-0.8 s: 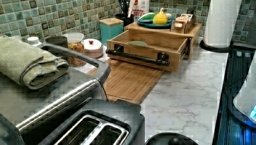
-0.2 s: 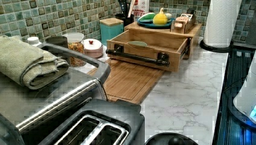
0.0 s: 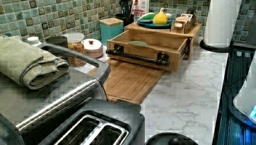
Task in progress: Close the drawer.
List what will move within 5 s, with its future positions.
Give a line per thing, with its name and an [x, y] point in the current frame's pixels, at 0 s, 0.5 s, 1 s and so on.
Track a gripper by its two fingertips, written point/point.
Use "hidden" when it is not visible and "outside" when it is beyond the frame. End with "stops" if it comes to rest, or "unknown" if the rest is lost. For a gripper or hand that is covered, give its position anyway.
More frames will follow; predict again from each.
wooden drawer with black handle: [148, 50] [148, 50] [148, 50] [148, 50] [148, 50] [148, 50] [148, 50] [148, 50] [148, 50] [152, 46] [156, 43]
black robot gripper: [126, 18]/[128, 17] [122, 29]/[124, 28] [117, 40]/[120, 39] [121, 49]/[124, 48] [125, 56]/[128, 56] [126, 63]/[129, 62] [124, 65]/[127, 65] [127, 67]/[130, 66] [130, 68]/[133, 67] [135, 61]/[138, 61] [141, 55]/[144, 55]

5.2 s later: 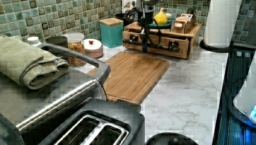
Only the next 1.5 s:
black robot gripper: [144, 52]/[146, 52] [147, 49]/[149, 49] stops

